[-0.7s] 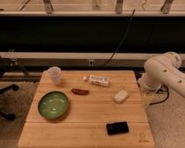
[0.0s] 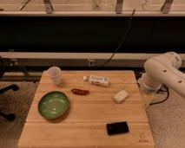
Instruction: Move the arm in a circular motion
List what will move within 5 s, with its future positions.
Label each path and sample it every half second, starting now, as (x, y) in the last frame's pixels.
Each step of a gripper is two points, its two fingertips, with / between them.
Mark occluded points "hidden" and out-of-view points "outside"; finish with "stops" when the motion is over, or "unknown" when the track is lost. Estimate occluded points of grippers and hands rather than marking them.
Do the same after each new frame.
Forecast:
robot's right gripper: (143, 107)/(138, 86) (143, 107)/(138, 86) (143, 106)/(138, 85) (136, 97)/(130, 78) (128, 93)/(123, 75) (121, 91)/(115, 74) (121, 92)/(114, 75) (120, 92)/(113, 75) (119, 92)/(111, 75) (121, 93)/(112, 76) (119, 92)/(109, 76)

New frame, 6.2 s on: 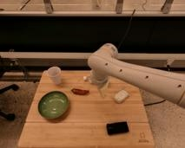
robot's right gripper: (103, 99)/(89, 83) (102, 112)/(84, 95) (114, 120)/(94, 102) (130, 119)/(113, 100) (137, 107)/(124, 88) (136, 94)/(124, 77) (124, 89)/(112, 73) (106, 88)/(93, 73) (95, 98)/(78, 84) (103, 115)/(82, 101) (124, 115)/(105, 98)

